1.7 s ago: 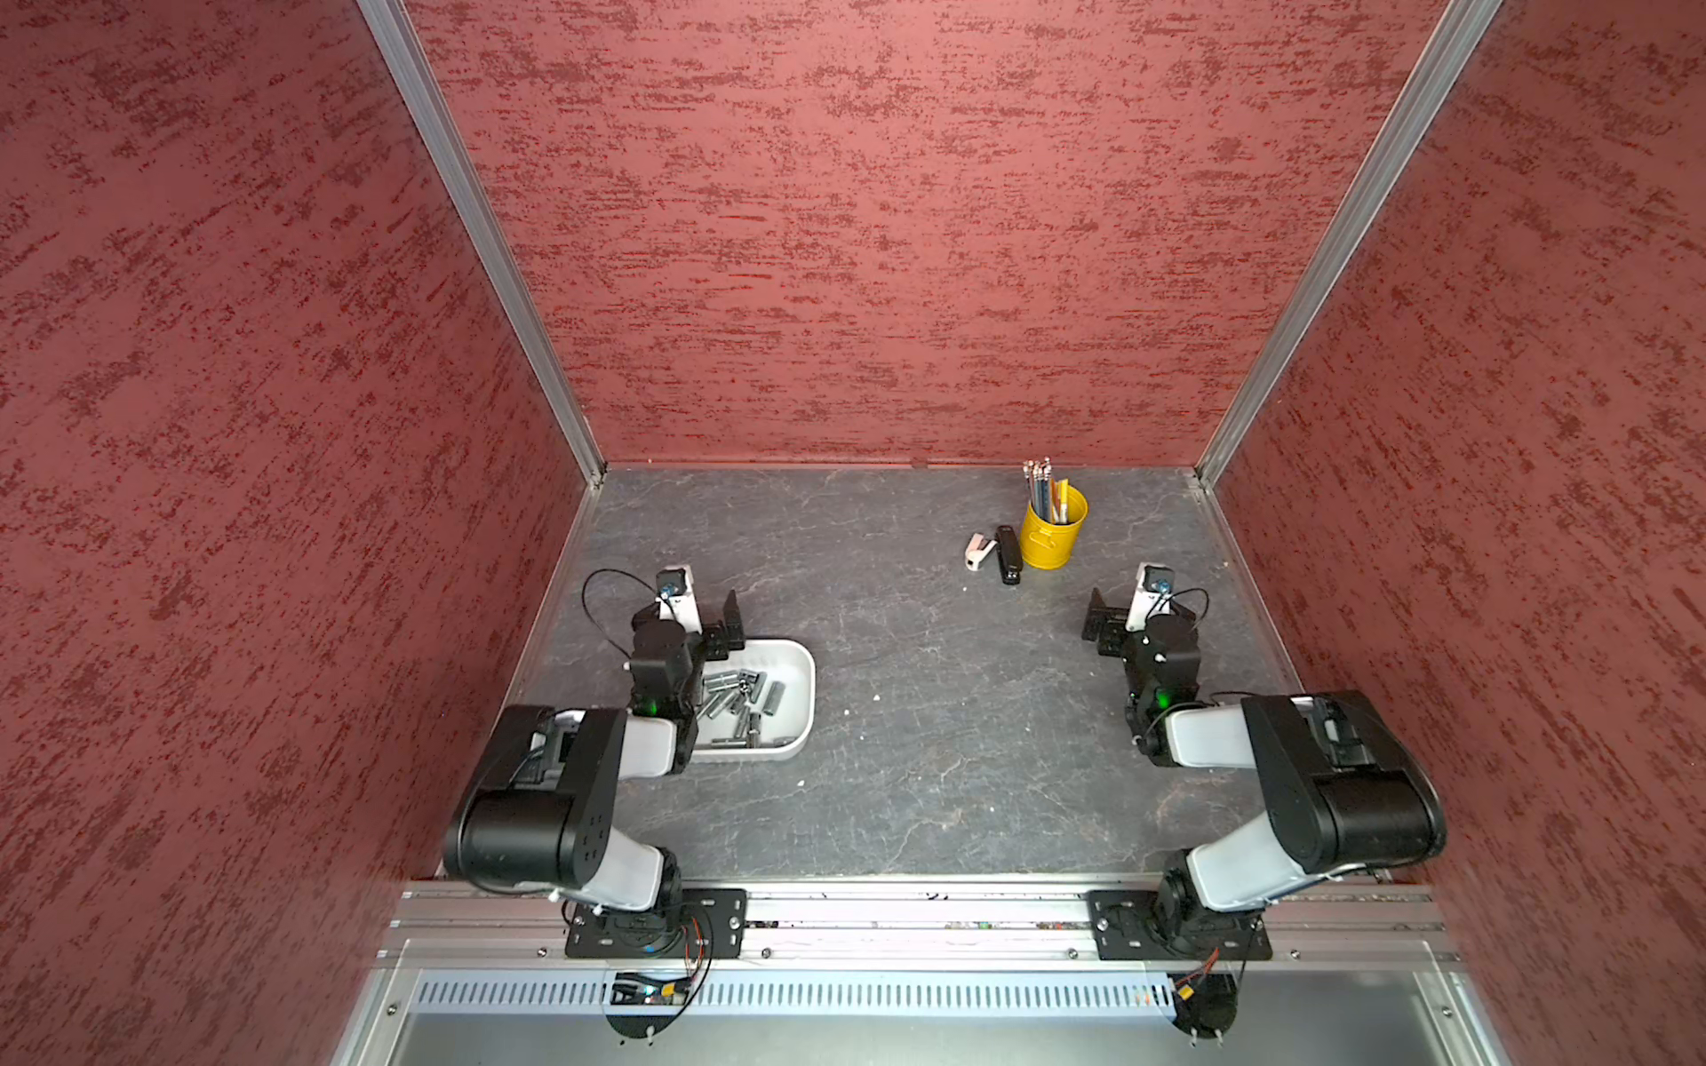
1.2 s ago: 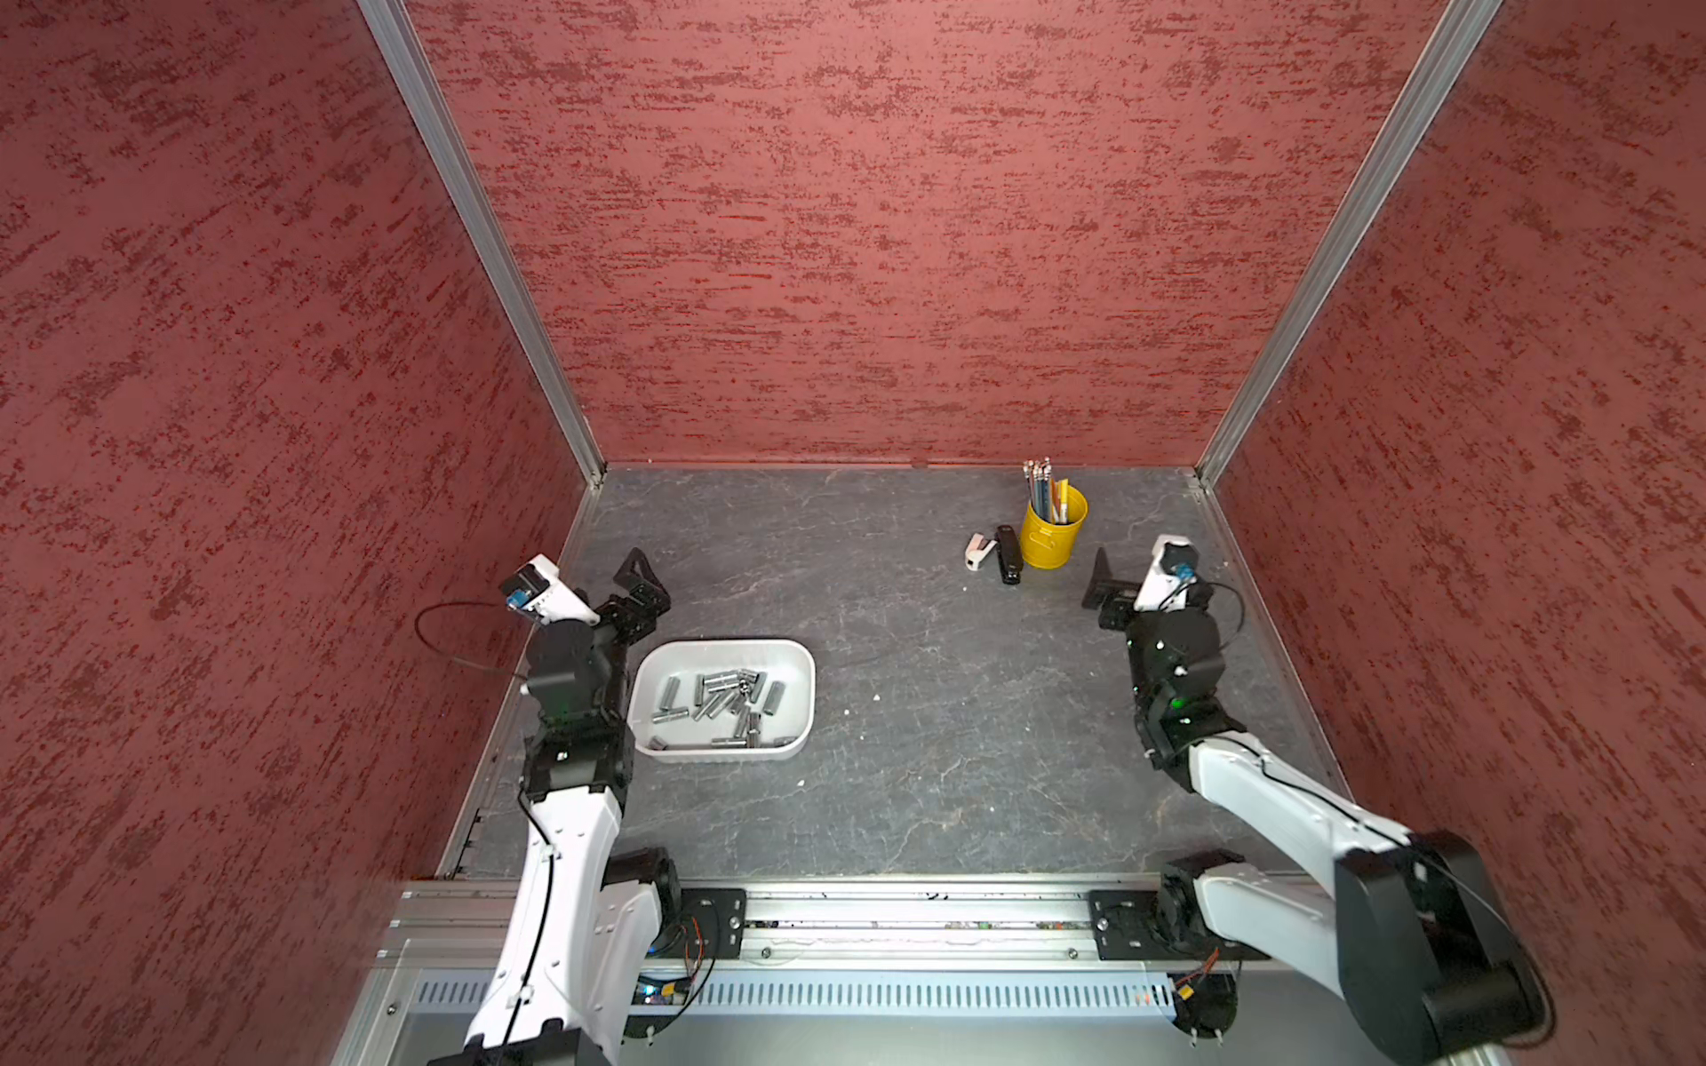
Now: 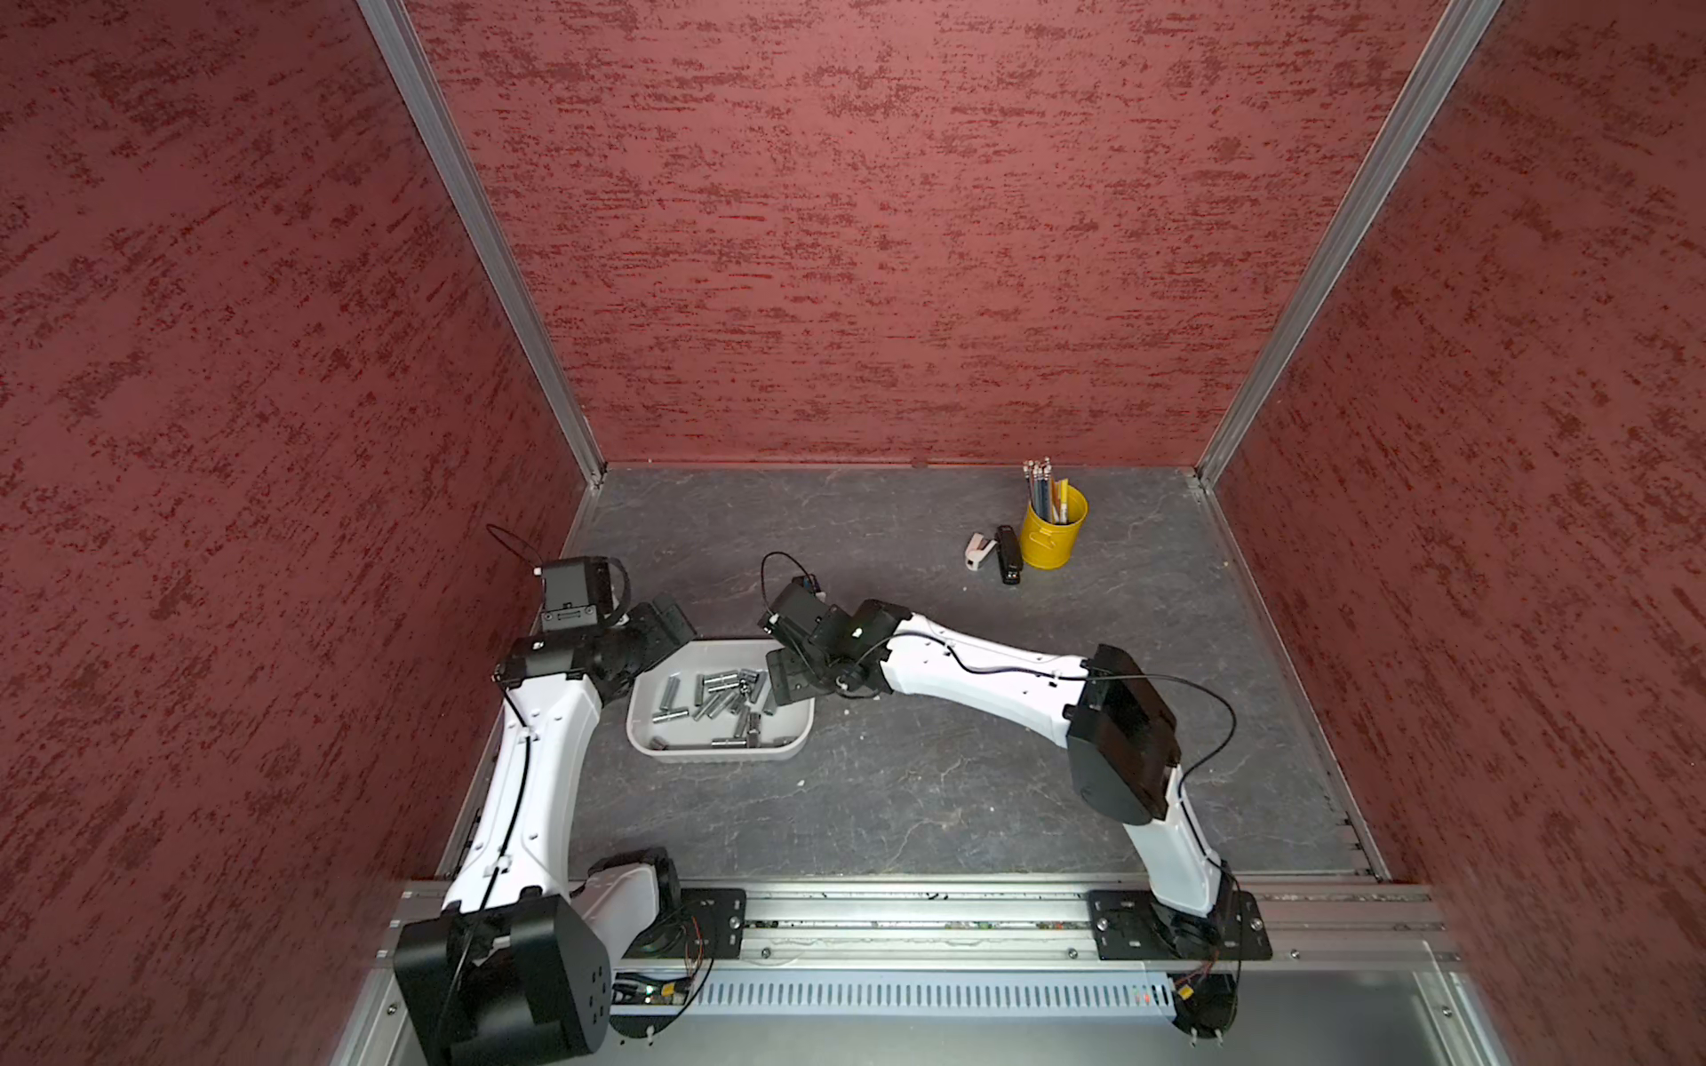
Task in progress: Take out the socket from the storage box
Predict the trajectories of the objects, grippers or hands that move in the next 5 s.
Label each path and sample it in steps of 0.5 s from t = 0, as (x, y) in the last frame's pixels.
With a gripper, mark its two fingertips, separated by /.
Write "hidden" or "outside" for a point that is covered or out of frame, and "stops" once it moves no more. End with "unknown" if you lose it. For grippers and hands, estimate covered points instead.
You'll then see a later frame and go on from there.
white storage box: (722, 698) (732, 697) (774, 681) (854, 657) (895, 647) stops
short metal socket: (754, 690) (761, 687) (797, 674) (881, 654) (939, 648) (949, 648) (938, 645) (929, 645) (919, 643) (922, 632) (929, 618)
long metal socket: (669, 693) (674, 693) (713, 679) (799, 650) (839, 641) stops
medium metal socket: (773, 698) (776, 693) (809, 680) (892, 661) (949, 658) (960, 658) (951, 658) (940, 658) (932, 658) stops
long metal socket: (701, 690) (704, 689) (735, 677) (817, 648) (856, 636) stops
long metal socket: (733, 698) (740, 697) (776, 683) (851, 664) (883, 655) stops
robot's left gripper: (629, 665)/(687, 622) (631, 666)/(689, 623) (641, 664)/(698, 624) (710, 670)/(769, 640) (779, 682)/(835, 662) (784, 666)/(843, 647) (717, 643)/(773, 615) (716, 669)/(769, 646) stops
robot's right gripper: (781, 678)/(835, 664) (797, 686)/(842, 674) (856, 655)/(895, 649) (937, 642)/(977, 639) (971, 629)/(1009, 627) (976, 619)/(1017, 618) (914, 613)/(944, 608) (895, 638)/(918, 634) (895, 635)/(915, 631) (901, 637)/(913, 635) (906, 623)/(916, 621)

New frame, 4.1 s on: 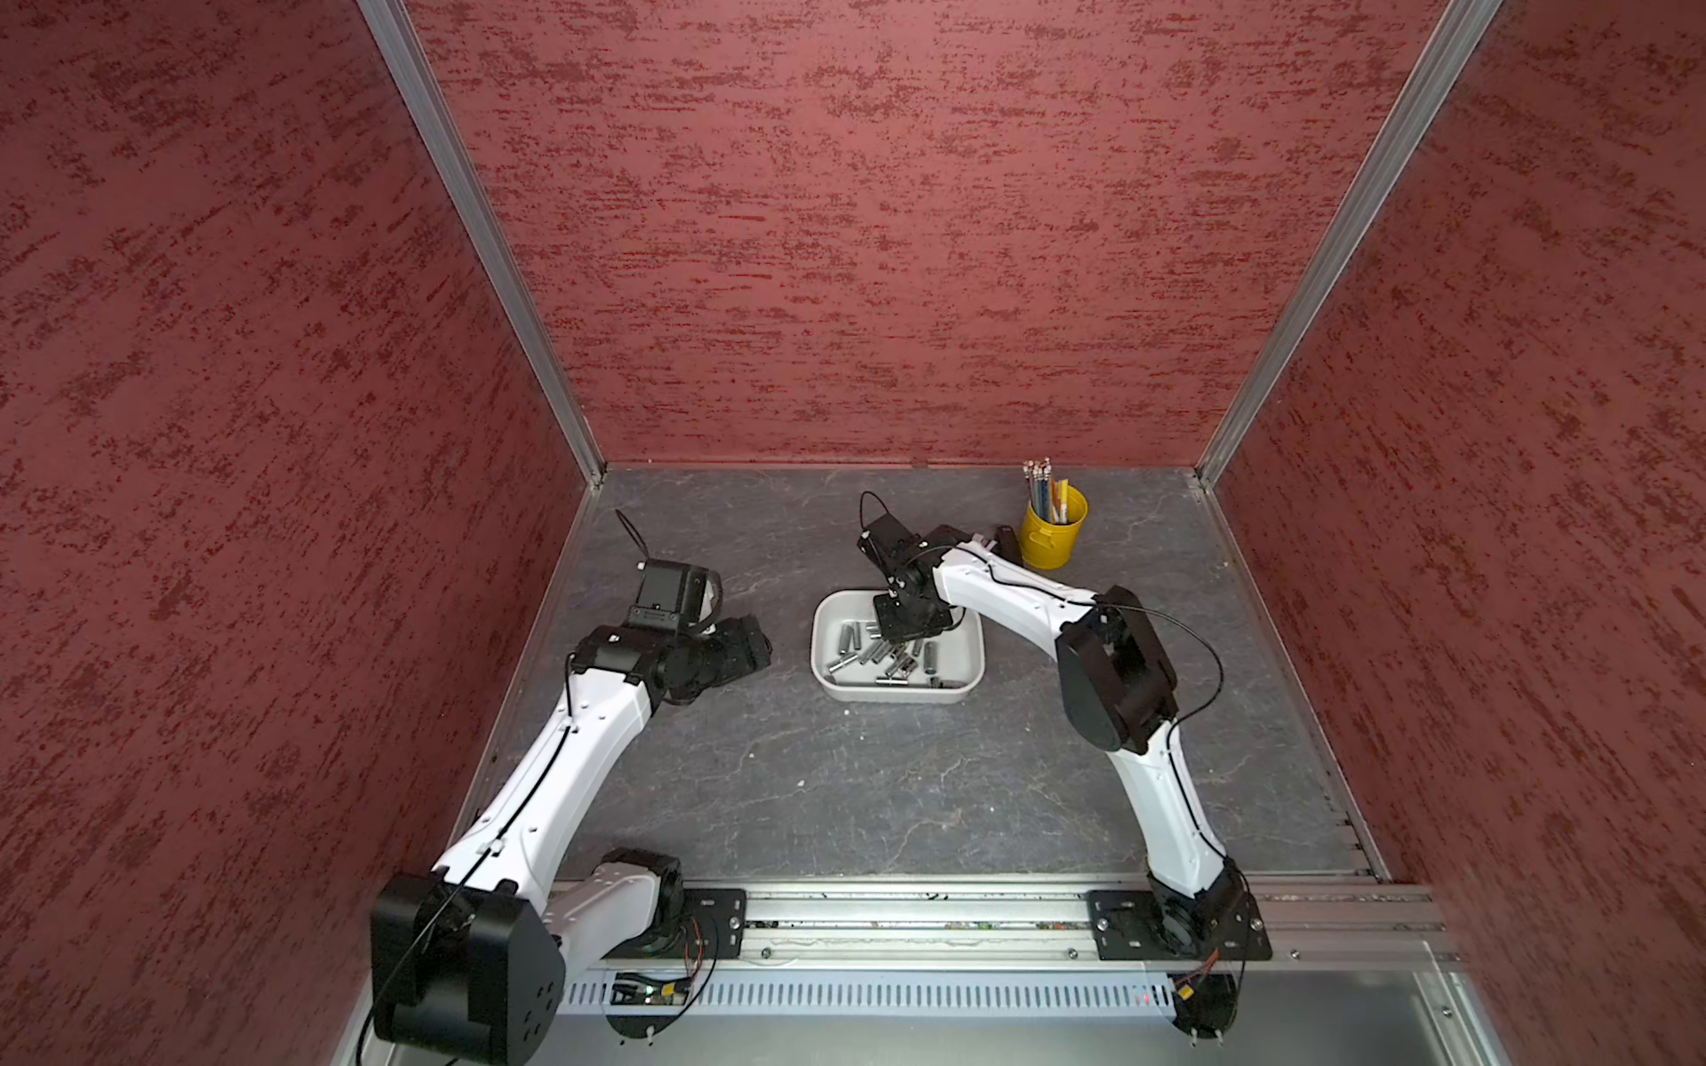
short metal socket: (917, 642) (924, 629) (930, 616) hidden hidden (1002, 629) stops
robot's left gripper: (717, 671)/(770, 648) (721, 672)/(774, 651) (723, 674)/(776, 653) (726, 676)/(779, 657) (727, 678)/(780, 658) (711, 681)/(775, 659) (734, 652)/(793, 636) (841, 633)/(870, 632) (835, 643)/(850, 643) stops
robot's right gripper: (896, 635)/(915, 631) (901, 637)/(912, 635) (915, 610)/(925, 609) (1001, 609)/(1011, 609) (998, 626)/(1008, 626) (992, 631)/(1010, 632) (1001, 618)/(1032, 619) (1024, 670)/(1053, 673) stops

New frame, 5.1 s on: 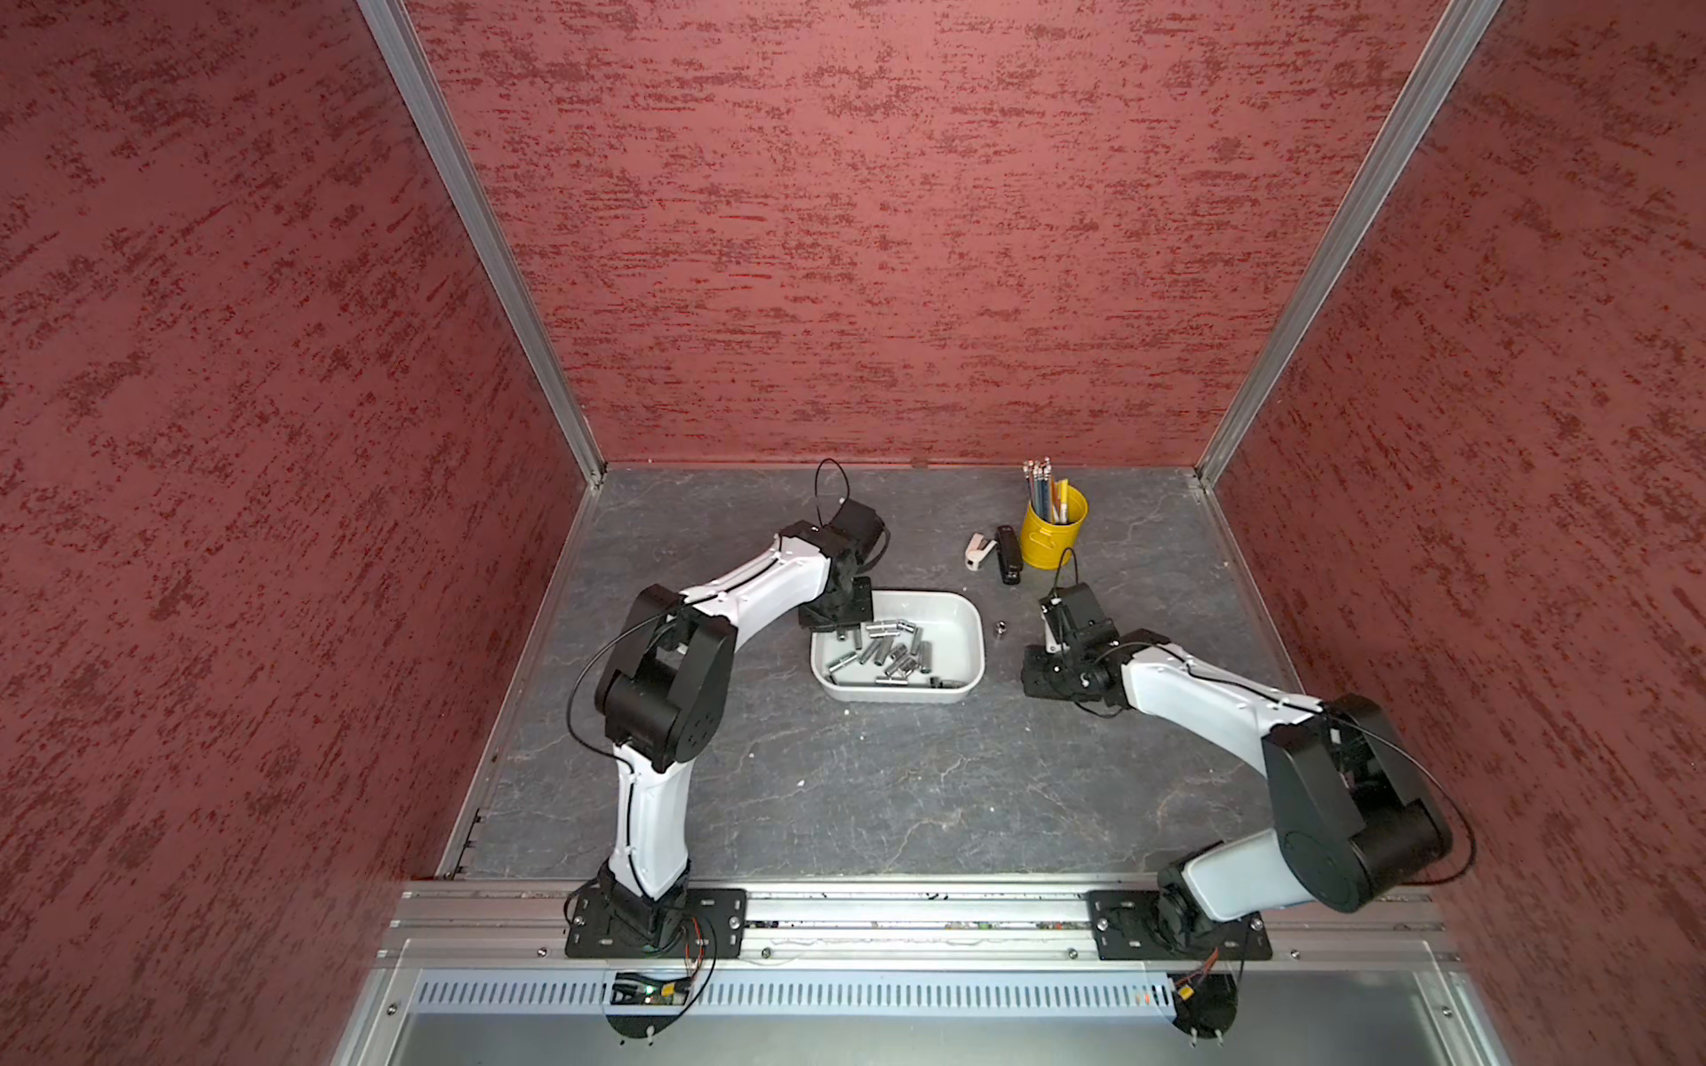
long metal socket: (840, 629) hidden hidden hidden hidden (792, 685) stops
robot's left gripper: (838, 623)/(848, 622) (774, 640)/(785, 637) (771, 691)/(781, 687) (784, 689)/(800, 683) (781, 688)/(805, 680) (767, 676)/(798, 666) (725, 669)/(760, 659) stops
robot's right gripper: (1023, 676)/(1047, 679) (1023, 672)/(1047, 675) (1023, 672)/(1047, 675) (1023, 672)/(1048, 675) (1022, 672)/(1048, 675) (1025, 661)/(1051, 664) (930, 622)/(956, 622) (919, 651)/(940, 650) stops

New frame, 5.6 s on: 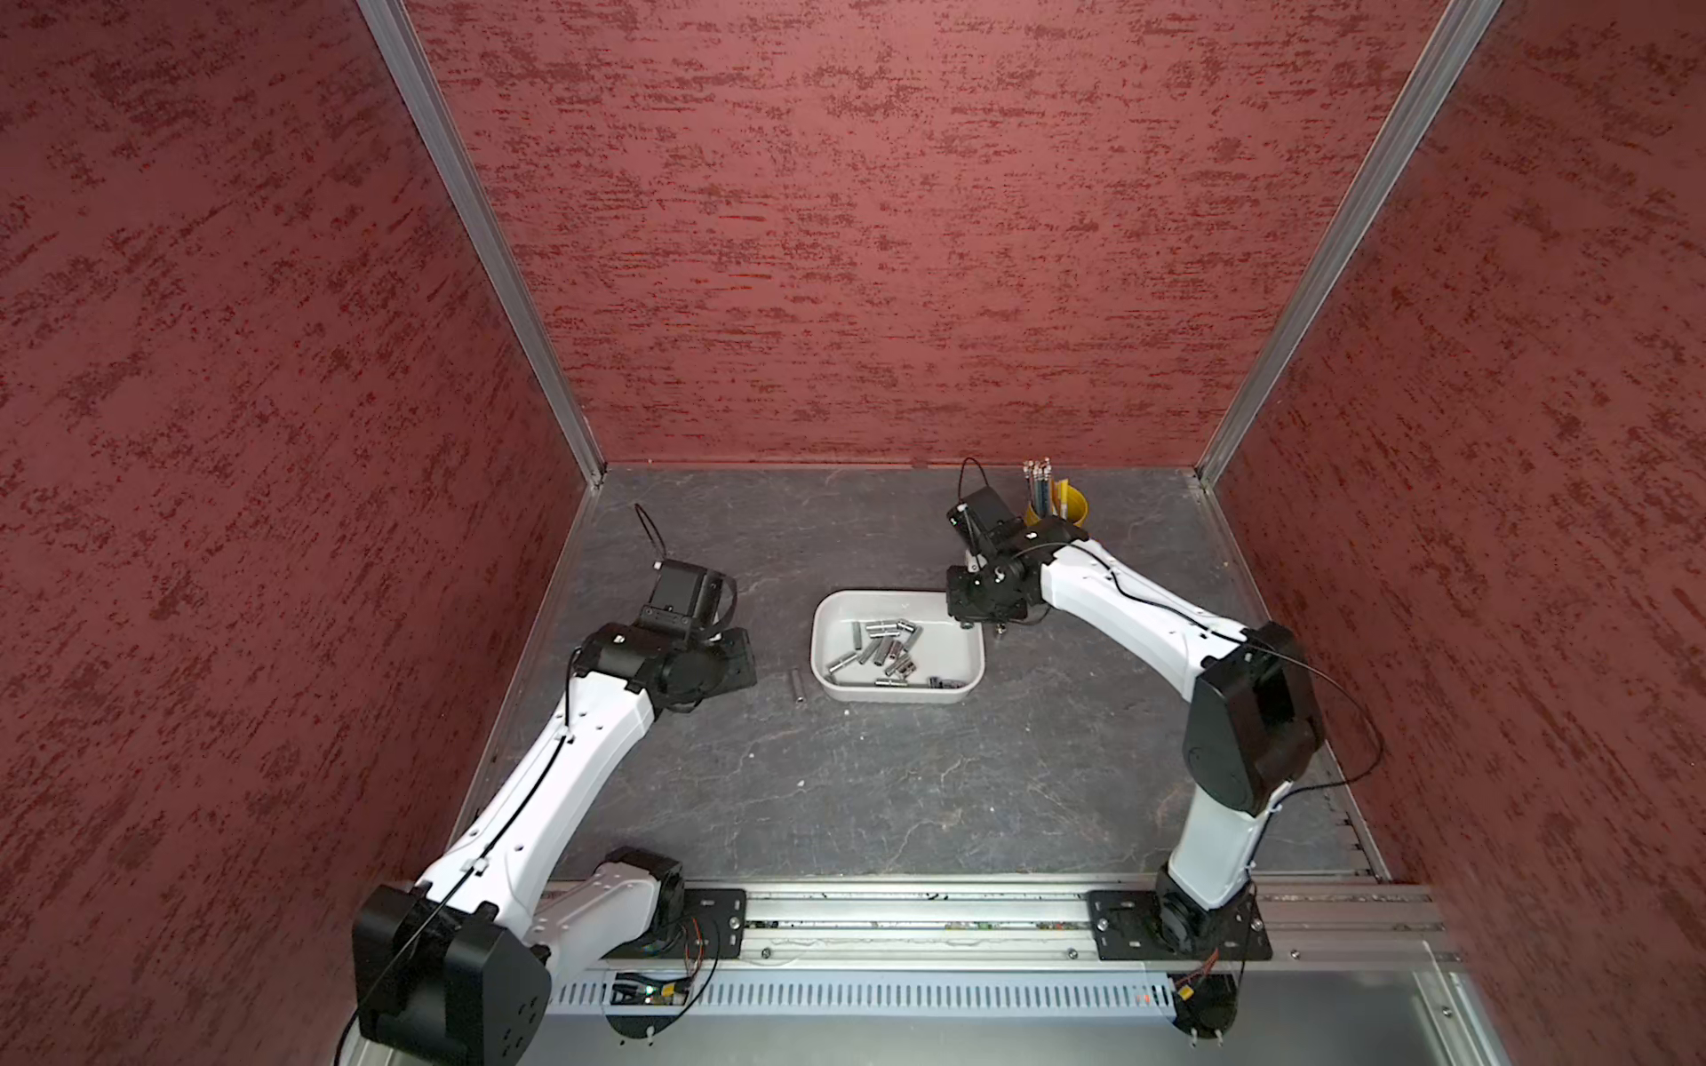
robot's left gripper: (718, 673)/(753, 663) (719, 673)/(753, 664) (720, 674)/(755, 665) (721, 675)/(756, 666) (722, 676)/(758, 667) (800, 636)/(831, 632) (848, 630)/(868, 629) (851, 638)/(864, 636) (856, 634)/(861, 633) (861, 633)/(868, 632) (842, 749)/(849, 749)
robot's right gripper: (960, 609)/(972, 610) (1035, 631)/(1047, 633) (1019, 639)/(1030, 641) (1012, 644)/(1030, 647) (1011, 640)/(1033, 644) (1028, 654)/(1050, 659) (1037, 684)/(1058, 689) stops

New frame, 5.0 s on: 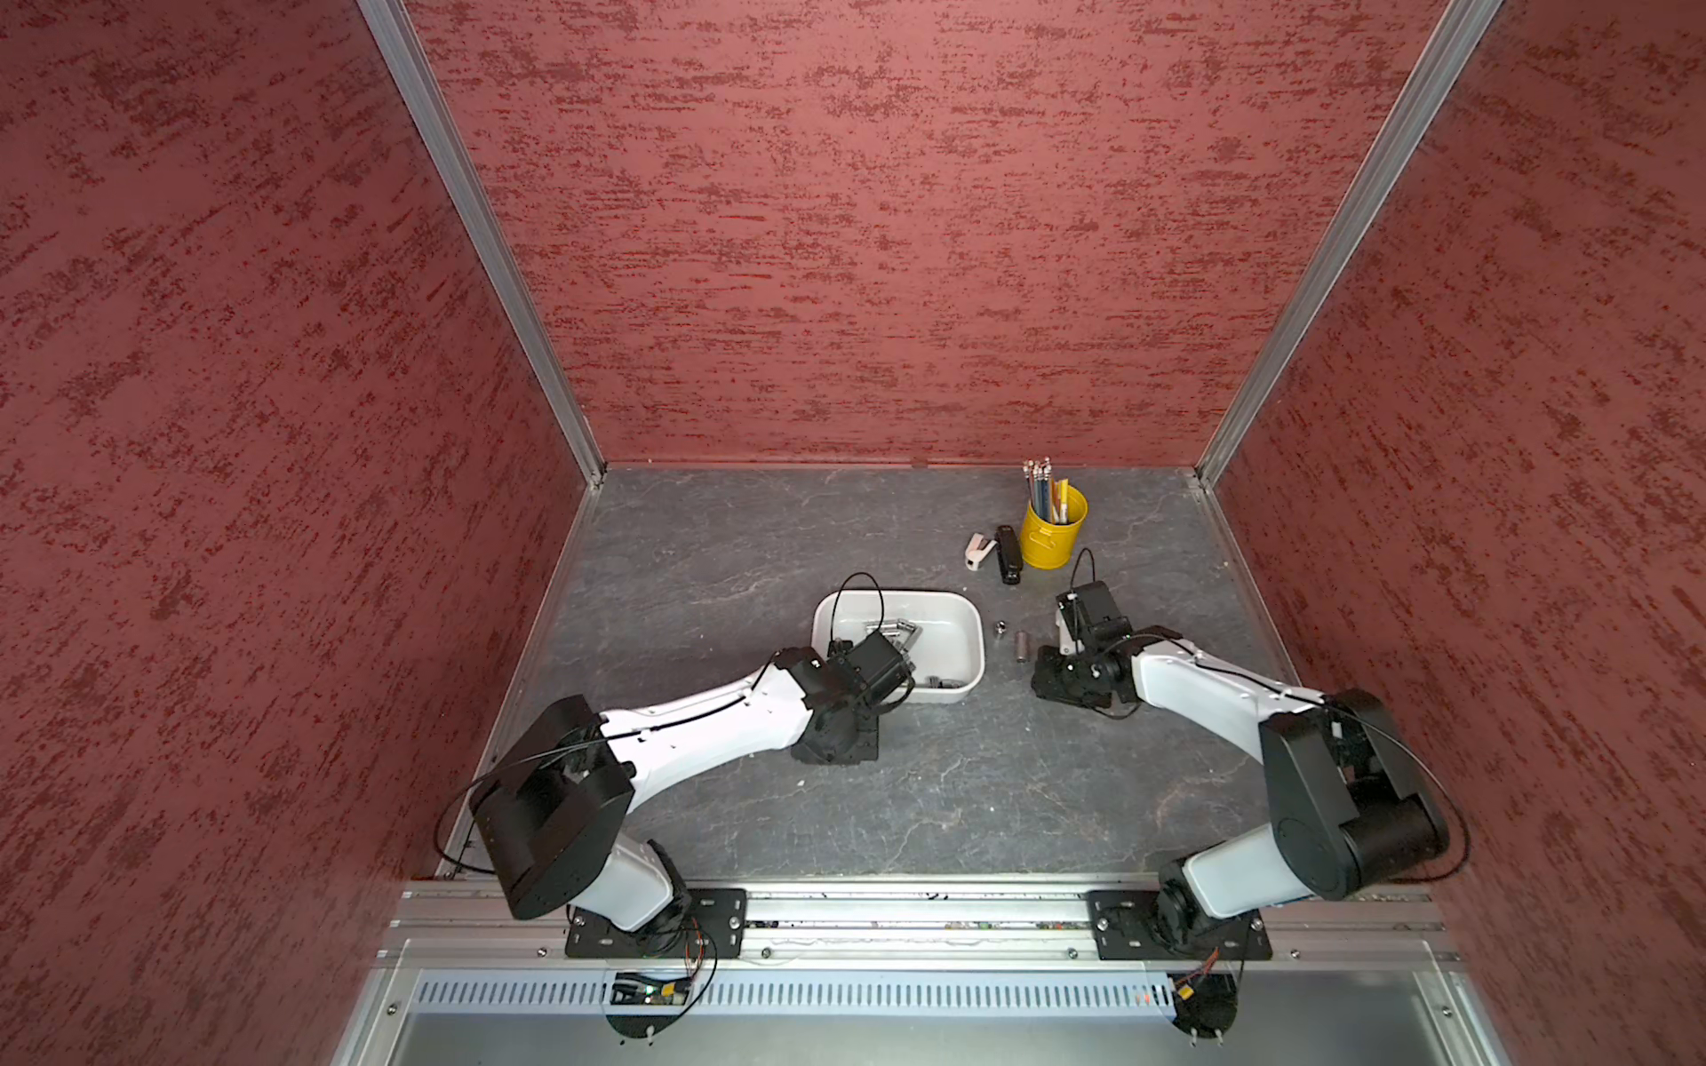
robot's left gripper: (842, 749)/(849, 749) (854, 751)/(860, 751) (851, 749)/(873, 748) (828, 720)/(866, 717) (741, 693)/(778, 683) stops
robot's right gripper: (1032, 684)/(1053, 689) (1031, 684)/(1052, 689) (1031, 684)/(1052, 689) (1007, 656)/(1028, 659) (871, 616)/(886, 606) (865, 637)/(872, 631) (875, 640)/(882, 632) (879, 635)/(886, 627) stops

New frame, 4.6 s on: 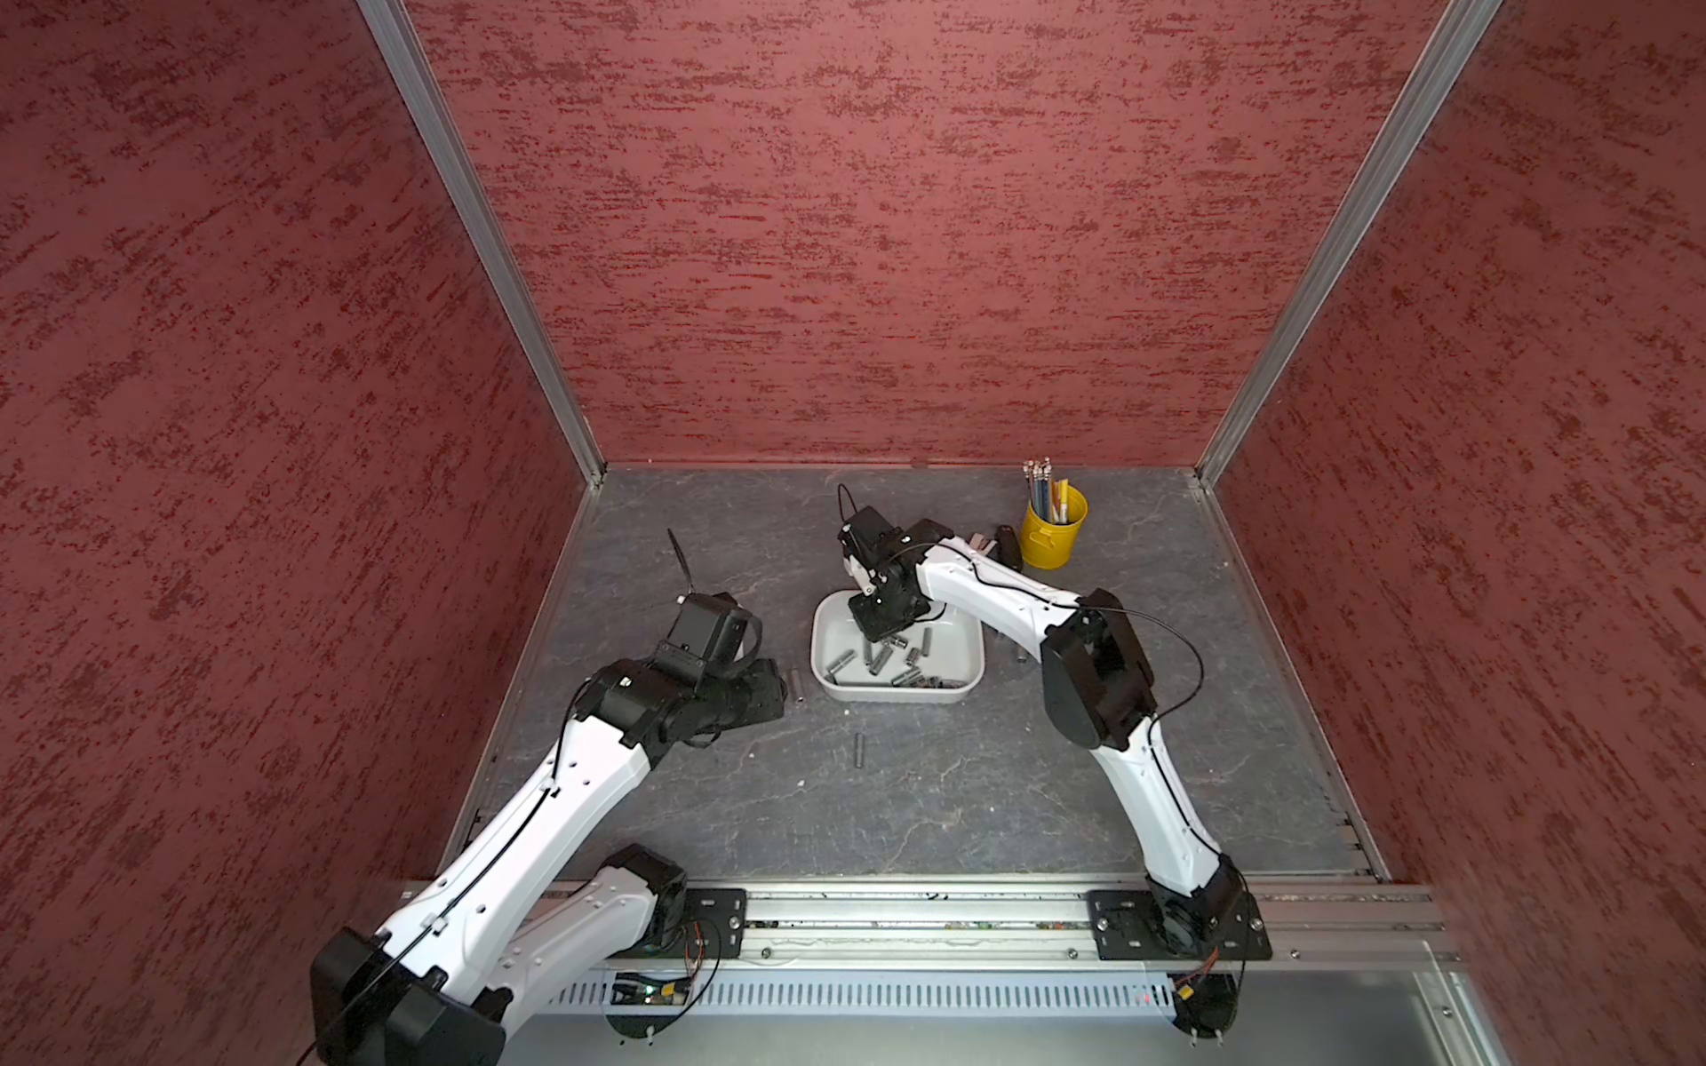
long metal socket: (880, 634) hidden hidden hidden hidden hidden (874, 752) stops
robot's left gripper: (748, 699)/(785, 691) (748, 699)/(785, 691) (746, 698)/(783, 690) (747, 699)/(784, 691) (747, 699)/(784, 691) (746, 698)/(783, 691) (749, 699)/(787, 692) (851, 607)/(886, 617) (878, 605)/(899, 621) (879, 624)/(894, 640) (875, 623)/(885, 633)
robot's right gripper: (874, 631)/(880, 629) (891, 635)/(898, 634) (883, 732)/(890, 731) (872, 747)/(879, 746) (873, 746)/(885, 745) (870, 747)/(890, 747) (860, 726)/(887, 725) (979, 680)/(1001, 682) (988, 695)/(1011, 698) stops

